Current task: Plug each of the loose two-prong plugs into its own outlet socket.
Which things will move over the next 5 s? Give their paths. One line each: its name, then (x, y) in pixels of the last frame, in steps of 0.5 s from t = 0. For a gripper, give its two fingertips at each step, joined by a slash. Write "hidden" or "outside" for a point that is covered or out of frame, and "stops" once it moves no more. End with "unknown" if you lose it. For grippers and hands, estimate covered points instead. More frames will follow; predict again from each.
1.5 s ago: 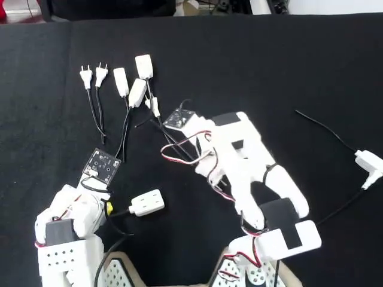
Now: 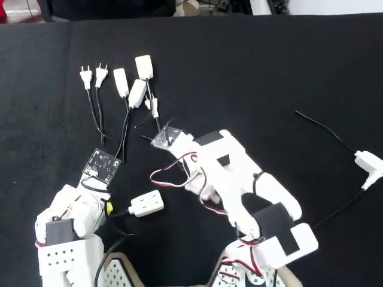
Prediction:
right gripper: (195, 190)/(209, 177) (191, 197)/(206, 184) (186, 191)/(200, 179) (187, 191)/(202, 179) (189, 190)/(203, 178) (191, 189)/(204, 178) (193, 191)/(203, 182) (195, 193)/(203, 186) (185, 178)/(193, 172) (175, 164)/(182, 159) (166, 150)/(174, 145)

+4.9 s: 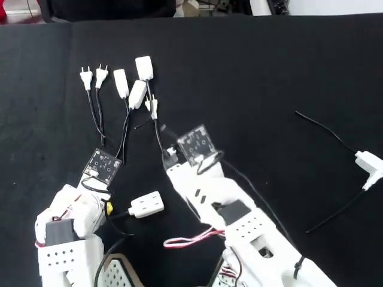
white outlet socket with black cord: (145, 205) (145, 205) (145, 205) (145, 205) (145, 205) (145, 205) (145, 205) (138, 196) (138, 177) (140, 173) (142, 173)
white two-prong plug with black cord: (171, 152) (170, 139) (169, 138) (177, 143) (203, 135) (221, 130) (221, 130) (221, 130) (221, 133) stops
left gripper: (103, 206)/(110, 208) (103, 206)/(110, 208) (103, 206)/(110, 208) (105, 201)/(114, 204) (116, 196)/(132, 210) (130, 201)/(151, 226) (135, 198)/(156, 222) (138, 184)/(152, 201) (138, 169)/(149, 181) (135, 165)/(150, 180) (131, 165)/(152, 182)
right gripper: (166, 152)/(174, 148) (165, 139)/(173, 134) (164, 137)/(172, 132) (172, 142)/(180, 137) (197, 133)/(207, 130) (215, 129)/(226, 127) (215, 129)/(226, 127) (215, 129)/(226, 127) (215, 131)/(226, 129) stops

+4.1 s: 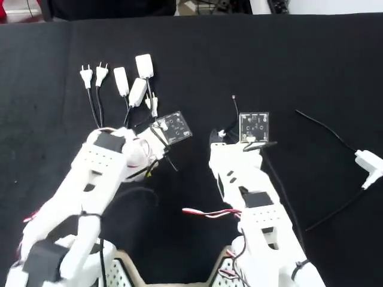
white two-prong plug with black cord: (221, 133) (221, 134) (214, 136) (171, 152) (151, 166) (151, 165) (154, 157) (155, 154) (151, 158) (148, 160) (148, 160)
left gripper: (138, 166)/(148, 178) (134, 165)/(150, 180) (120, 161)/(144, 174) (75, 182)/(106, 182) (59, 200)/(91, 198) stops
right gripper: (215, 132)/(226, 130) (215, 132)/(225, 130) (207, 134)/(218, 132) (165, 152)/(174, 147) (145, 167)/(154, 161) (146, 166)/(155, 160) (149, 158)/(158, 153) (149, 154)/(158, 150) (145, 158)/(154, 153) (143, 161)/(152, 156) (142, 161)/(151, 157)

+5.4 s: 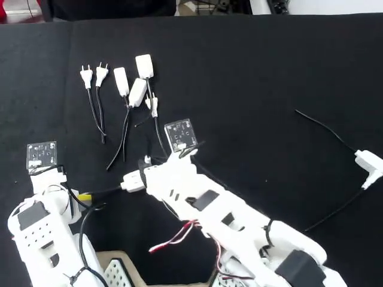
white outlet socket with black cord: (137, 180) (132, 184) (130, 186) (133, 181) (138, 171) (144, 162) (145, 160) (145, 160) (143, 159) (129, 156) (122, 147)
white two-prong plug with black cord: (147, 160) (146, 168) (145, 171) (148, 171) (153, 169) (159, 167) (184, 154) (225, 136) (226, 138) stops
left gripper: (60, 200)/(92, 197) (61, 200)/(92, 198) (64, 201)/(95, 200) (65, 201)/(97, 202) (66, 201)/(97, 202) (66, 201)/(98, 202) (72, 194)/(104, 195) (101, 170)/(135, 167) (121, 164)/(154, 153) (119, 161)/(136, 156) (111, 150)/(126, 143)
right gripper: (141, 162)/(151, 158) (139, 169)/(150, 165) (138, 173)/(149, 168) (141, 173)/(152, 168) (147, 172)/(157, 166) (152, 171)/(162, 165) (177, 155)/(188, 151) (217, 135)/(229, 133) (218, 137)/(231, 135) stops

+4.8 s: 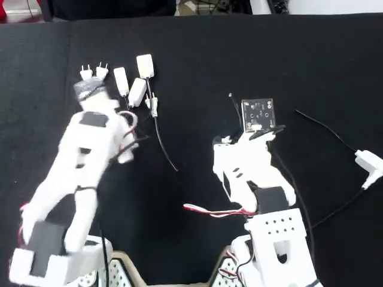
white outlet socket with black cord: (122, 147) hidden hidden (82, 187) (81, 187) (81, 187) (81, 187) hidden (68, 194) (66, 195) (62, 197)
white two-prong plug with black cord: (226, 141) (226, 141) (226, 141) (223, 143) (223, 143) (233, 150) (239, 154) (239, 154) (239, 154) (236, 154) (231, 156)
left gripper: (113, 150)/(129, 144) (109, 149)/(121, 141) (82, 174)/(96, 168) (68, 185)/(81, 178) (52, 185)/(65, 176) (74, 169)/(87, 164) (81, 167)/(92, 165) (67, 185)/(77, 182) (59, 173)/(71, 167) (49, 182)/(73, 173) (48, 192)/(72, 183)
right gripper: (217, 139)/(230, 138) (217, 139)/(230, 138) (217, 139)/(230, 138) (214, 143)/(227, 141) (214, 143)/(227, 141) (225, 149)/(238, 147) (231, 152)/(244, 151) (231, 152)/(244, 151) (231, 152)/(244, 151) (229, 153)/(241, 152) (223, 155)/(236, 153)

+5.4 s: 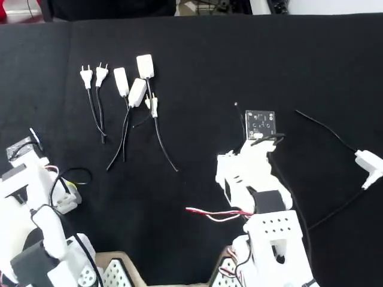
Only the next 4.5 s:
white outlet socket with black cord: (60, 197) hidden hidden hidden hidden hidden hidden (194, 151) stops
white two-prong plug with black cord: (229, 154) (230, 154) (232, 154) (234, 154) (242, 153) (248, 153) (253, 153) (254, 152) (245, 151) (216, 151)
left gripper: (52, 195)/(74, 185) (81, 194)/(105, 181) (113, 190)/(137, 178) (146, 182)/(167, 177) (158, 161)/(178, 153) (172, 156)/(193, 149) (185, 151)/(208, 144) (187, 155)/(216, 150) (179, 144)/(211, 140) (101, 155)/(132, 145)
right gripper: (221, 154)/(234, 152) (222, 154)/(235, 152) (224, 153)/(236, 152) (227, 153)/(239, 151) (235, 151)/(247, 151) (240, 151)/(253, 151) (246, 150)/(258, 151) (247, 150)/(259, 151) (237, 149)/(250, 149) (209, 151)/(221, 148)

